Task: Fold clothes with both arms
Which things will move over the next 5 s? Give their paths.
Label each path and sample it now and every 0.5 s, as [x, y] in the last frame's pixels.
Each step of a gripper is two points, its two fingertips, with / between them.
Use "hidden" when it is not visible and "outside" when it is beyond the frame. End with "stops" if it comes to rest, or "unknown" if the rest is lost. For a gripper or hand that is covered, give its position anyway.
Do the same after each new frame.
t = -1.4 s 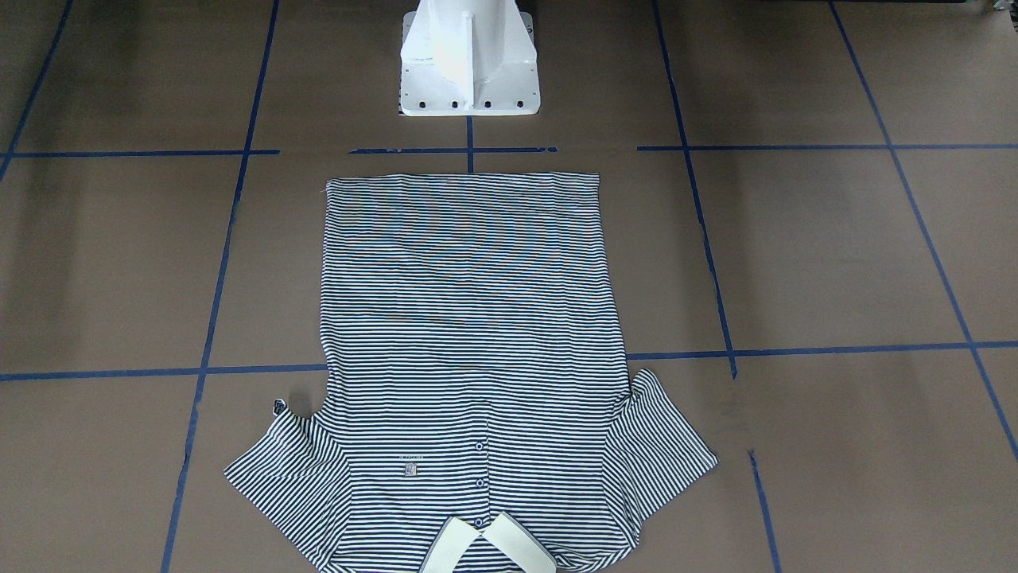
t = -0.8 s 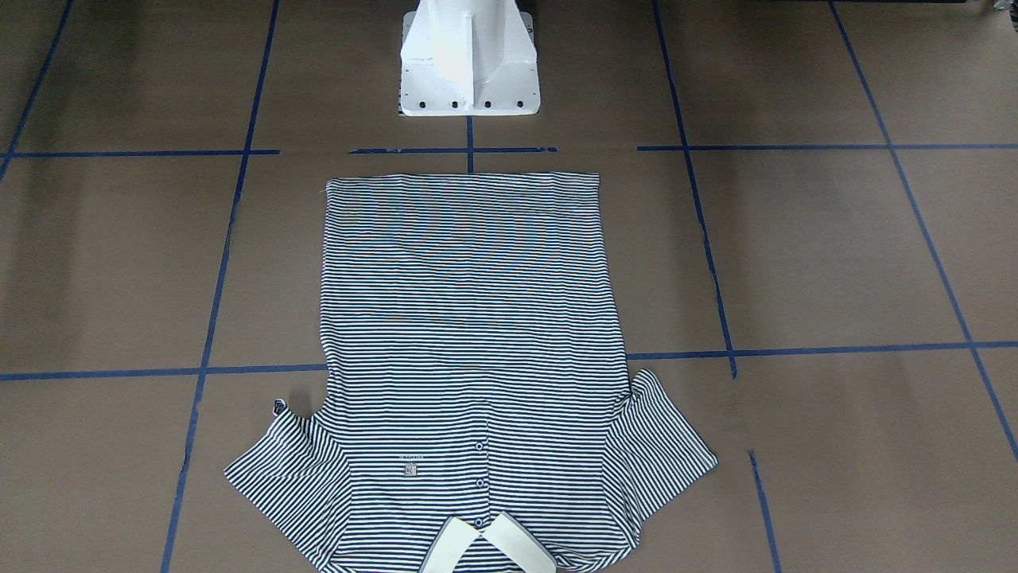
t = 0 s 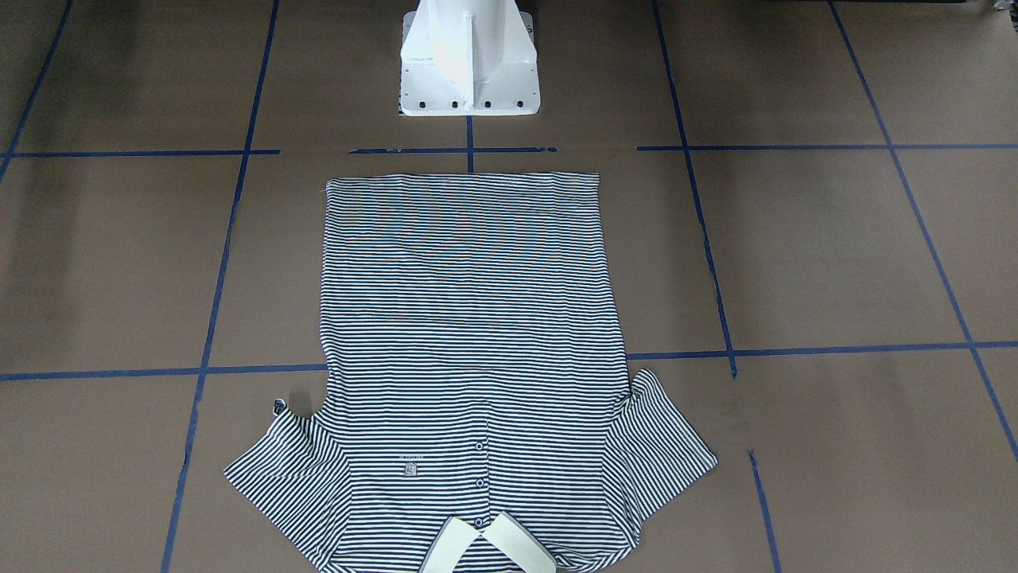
robot's right gripper: outside outside [0, 285]/outside [188, 411]/[130, 408] [266, 475]/[221, 459] [255, 479]/[217, 464] [242, 476]/[227, 470] [254, 473]/[253, 472] [353, 458]/[353, 457] [392, 475]/[392, 475] [387, 494]/[385, 493]

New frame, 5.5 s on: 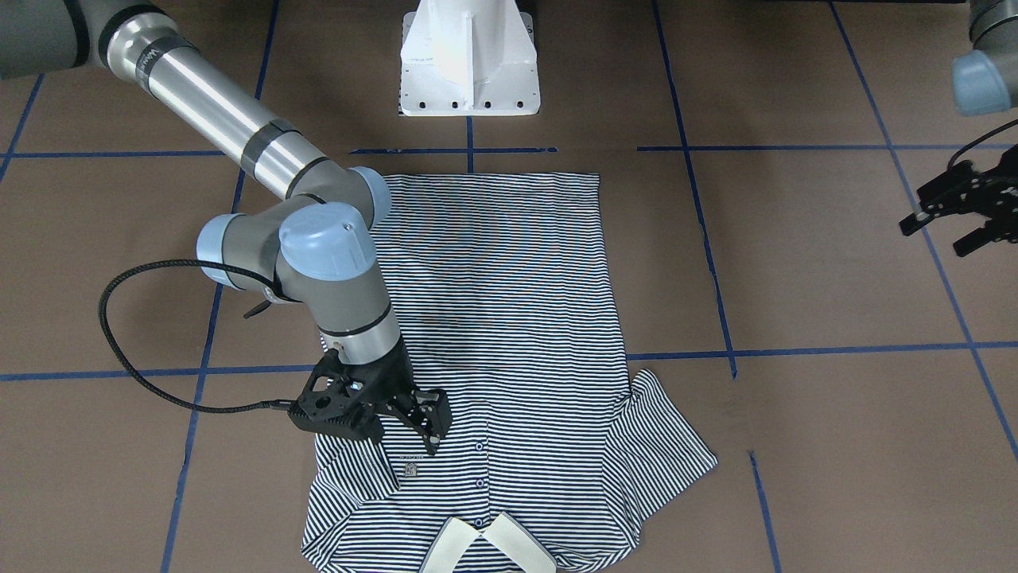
robot's left gripper: [958, 252]/[907, 232] [833, 316]/[777, 304] [791, 401]/[738, 395] [756, 453]/[712, 450] [733, 460]/[694, 457] [725, 466]/[692, 463] [705, 470]/[699, 470] [649, 467]/[648, 467] [566, 452]/[565, 452] [574, 468]/[573, 468] [564, 436]/[527, 433]
robot's right gripper: [430, 455]/[384, 446] [379, 382]/[321, 380] [327, 366]/[271, 366] [306, 347]/[252, 351] [296, 343]/[243, 348] [289, 340]/[237, 345] [285, 338]/[233, 344] [286, 336]/[234, 342] [287, 334]/[236, 341] [287, 333]/[235, 340] [295, 315]/[244, 323]

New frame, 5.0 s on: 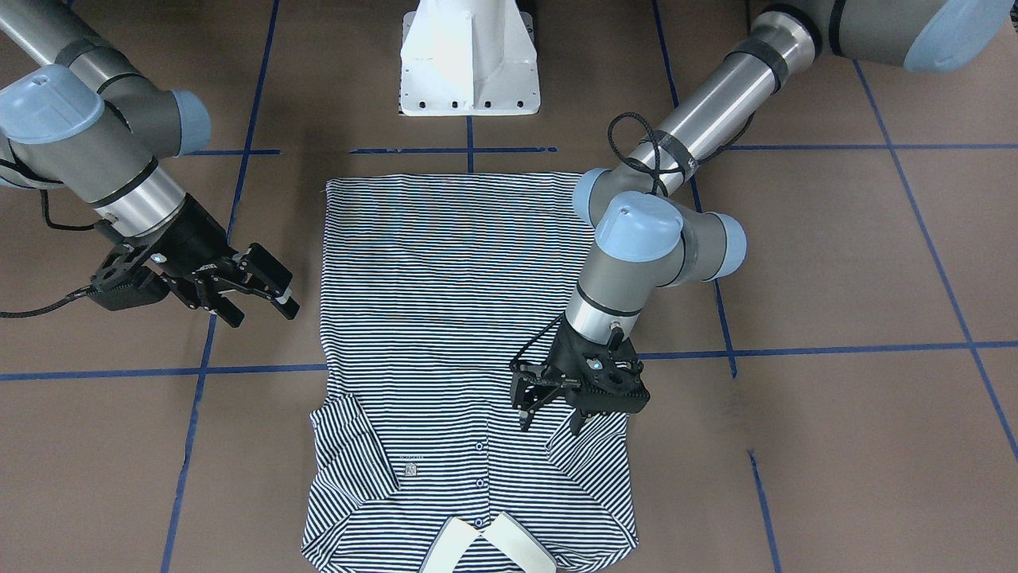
robot's left gripper: [563, 437]/[527, 434] [580, 332]/[533, 319] [615, 278]/[570, 265] [617, 279]/[572, 267] [616, 279]/[572, 267] [617, 280]/[572, 268] [618, 280]/[572, 269] [620, 280]/[574, 268] [620, 280]/[574, 268] [620, 279]/[574, 267] [599, 252]/[555, 242]
robot's right gripper: [294, 316]/[244, 323] [382, 264]/[340, 261] [398, 185]/[360, 175] [343, 178]/[313, 163] [341, 180]/[316, 168] [337, 189]/[313, 176] [351, 193]/[327, 179] [349, 195]/[326, 182] [340, 197]/[321, 185] [336, 190]/[334, 189] [338, 182]/[337, 182]

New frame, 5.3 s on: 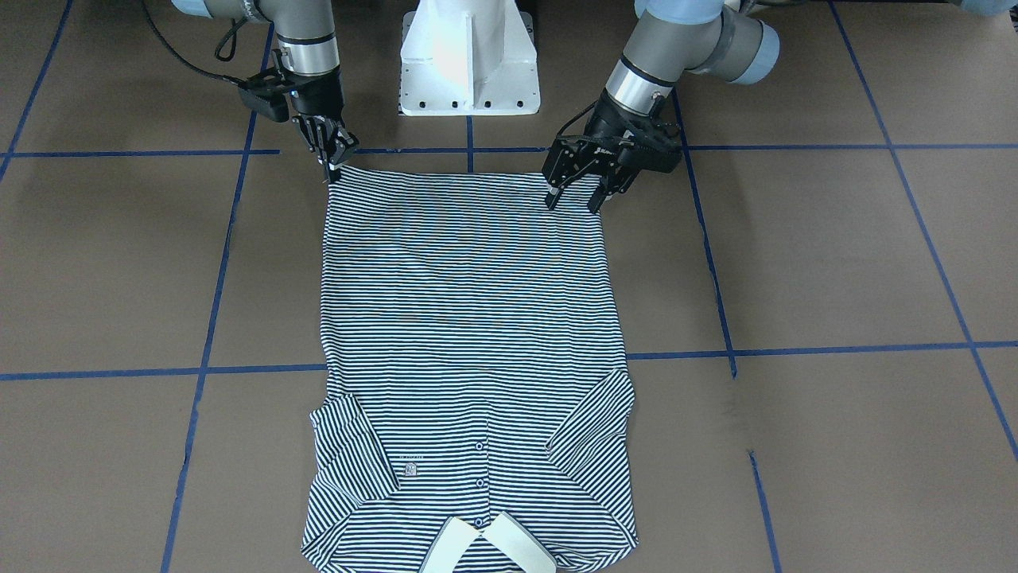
striped polo shirt: [471, 379] [471, 379] [471, 379] [471, 379] [471, 379] [471, 379] [471, 379] [470, 372] [469, 365] [468, 358] [469, 374]
robot's left gripper: [589, 215]/[549, 210] [608, 188]/[572, 190] [610, 181]/[577, 184] [608, 177]/[576, 181] [606, 179]/[580, 182] [599, 181]/[586, 182] [585, 170]/[585, 170] [580, 111]/[579, 111] [581, 92]/[581, 93] [584, 174]/[583, 175] [606, 282]/[605, 282]
robot's right gripper: [335, 181]/[335, 181] [335, 181]/[335, 181] [335, 181]/[334, 181] [334, 181]/[334, 181] [334, 182]/[333, 181] [334, 182]/[333, 181] [333, 181]/[332, 180] [320, 136]/[320, 136] [318, 99]/[317, 99] [330, 187]/[329, 187] [306, 294]/[305, 293]

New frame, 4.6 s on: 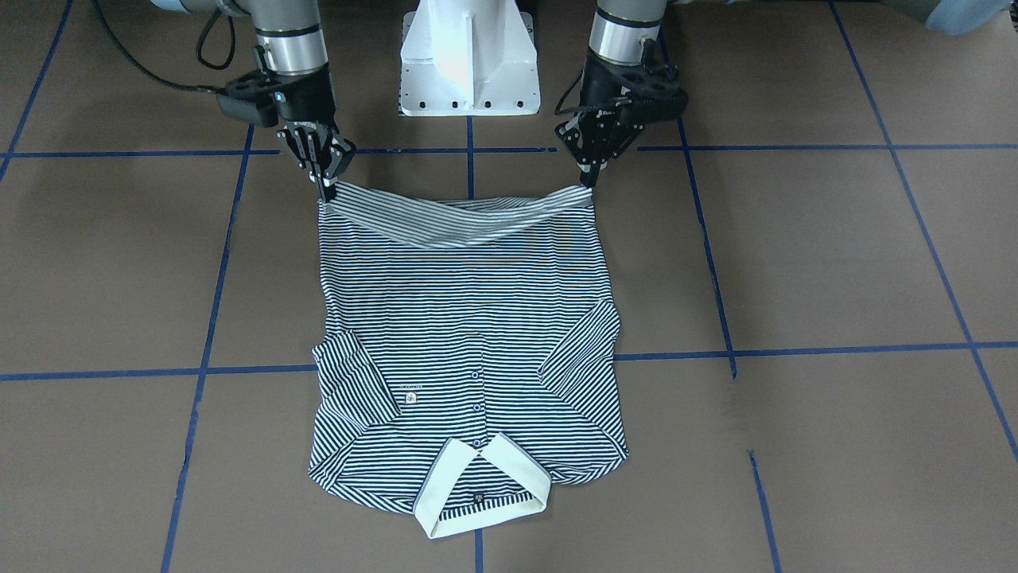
striped polo shirt: [468, 357] [469, 377] [470, 387] [470, 390] [471, 393] [471, 395] [471, 395] [471, 395] [471, 395] [469, 392] [465, 387]
robot's left gripper: [587, 190]/[587, 191] [611, 299]/[611, 300] [631, 377]/[630, 377] [645, 413]/[645, 413] [643, 425]/[642, 425] [641, 423]/[633, 425] [636, 401]/[622, 403] [633, 391]/[617, 392] stops
robot's right gripper: [329, 202]/[328, 202] [304, 315]/[303, 314] [297, 419]/[296, 418] [303, 453]/[302, 452] [304, 462]/[303, 461] [318, 466]/[305, 457] [322, 418]/[297, 401] [312, 329]/[284, 311] [332, 309]/[305, 291] [336, 306]/[311, 289] [321, 299]/[319, 298]

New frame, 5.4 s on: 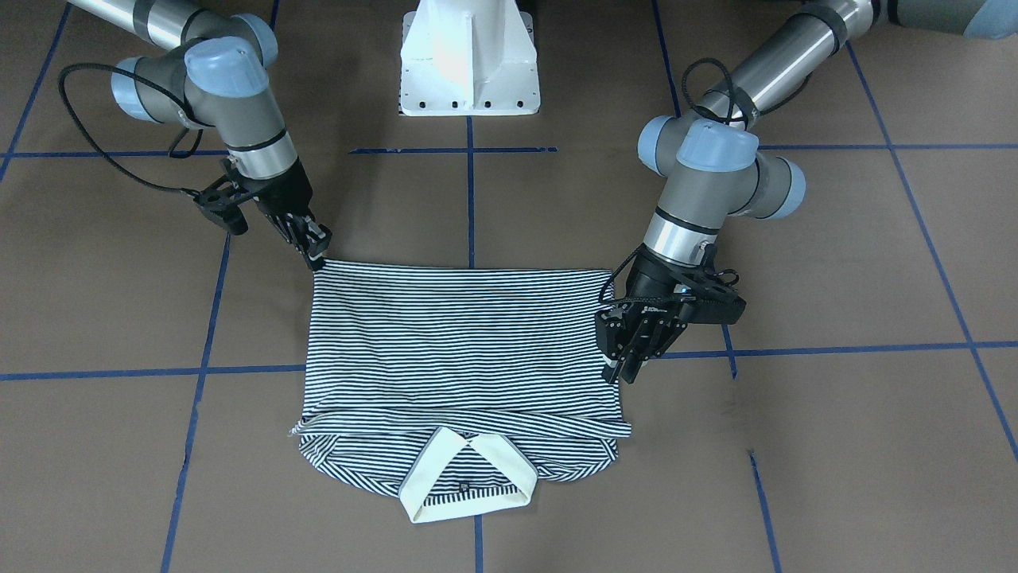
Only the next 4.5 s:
striped polo shirt: [461, 382] [425, 318] [389, 253] [371, 221] stops
robot's left gripper: [624, 384]/[606, 384] [589, 354]/[571, 353] [565, 317]/[548, 316] [554, 249]/[538, 247] [546, 197]/[526, 199] [547, 195]/[525, 198] [543, 200]/[521, 203] [544, 202]/[523, 206] [543, 205]/[525, 208] [539, 212]/[536, 212]
robot's right gripper: [319, 269]/[319, 269] [306, 142]/[305, 142] [310, 59]/[304, 58] [321, 81]/[283, 75] [310, 167]/[272, 157] [310, 191]/[271, 180] [309, 197]/[271, 185] stops

